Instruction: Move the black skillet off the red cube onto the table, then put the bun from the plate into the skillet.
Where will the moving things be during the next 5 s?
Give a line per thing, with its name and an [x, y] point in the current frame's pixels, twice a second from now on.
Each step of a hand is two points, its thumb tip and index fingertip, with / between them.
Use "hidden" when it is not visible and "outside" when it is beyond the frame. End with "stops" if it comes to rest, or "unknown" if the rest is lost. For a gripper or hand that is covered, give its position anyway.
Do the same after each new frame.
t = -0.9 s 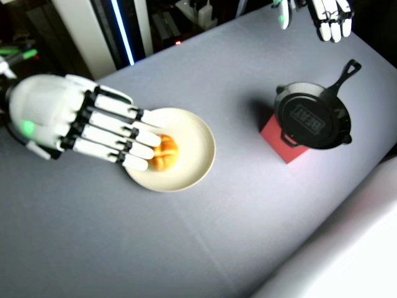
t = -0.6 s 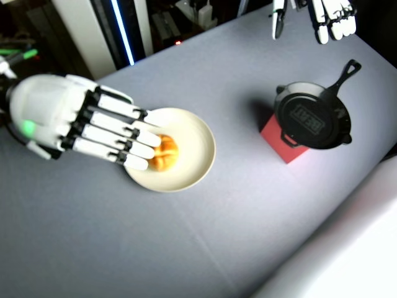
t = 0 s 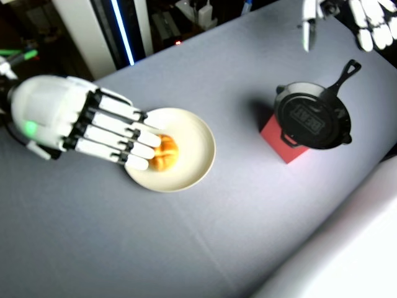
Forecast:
black skillet: [315, 112] [315, 112] [318, 113] [315, 108] [300, 87] [257, 57] [237, 69] [237, 81] stops
left robot hand: [131, 106]/[166, 125] [131, 108]/[165, 128] [131, 109]/[165, 130] [134, 107]/[167, 128] [135, 106]/[167, 128] [135, 106]/[167, 130] [135, 105]/[167, 130] [135, 106]/[167, 130] [141, 114]/[174, 131] [150, 126]/[183, 138] [154, 136]/[179, 149]
right robot hand: [307, 50]/[368, 50] [311, 84]/[358, 103] [320, 86]/[341, 97] [319, 78]/[338, 89] [309, 54]/[331, 64] [281, 30]/[298, 42] [266, 41]/[275, 56] [257, 55]/[273, 75] [252, 49]/[279, 66] [251, 38]/[286, 50] [250, 36]/[286, 47]

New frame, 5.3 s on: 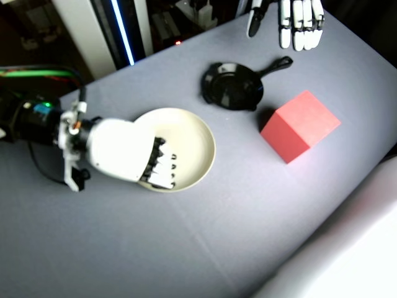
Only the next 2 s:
golden bun: hidden [194, 115] [227, 85] [231, 84] [233, 81]
left robot hand: [152, 140]/[169, 151] [191, 99]/[216, 98] [225, 70]/[249, 69] [231, 62]/[268, 53] [209, 75]/[254, 76]
right robot hand: [250, 36]/[284, 48] [256, 32]/[294, 42] [276, 23]/[321, 25] [279, 21]/[324, 19] [278, 16]/[327, 14]

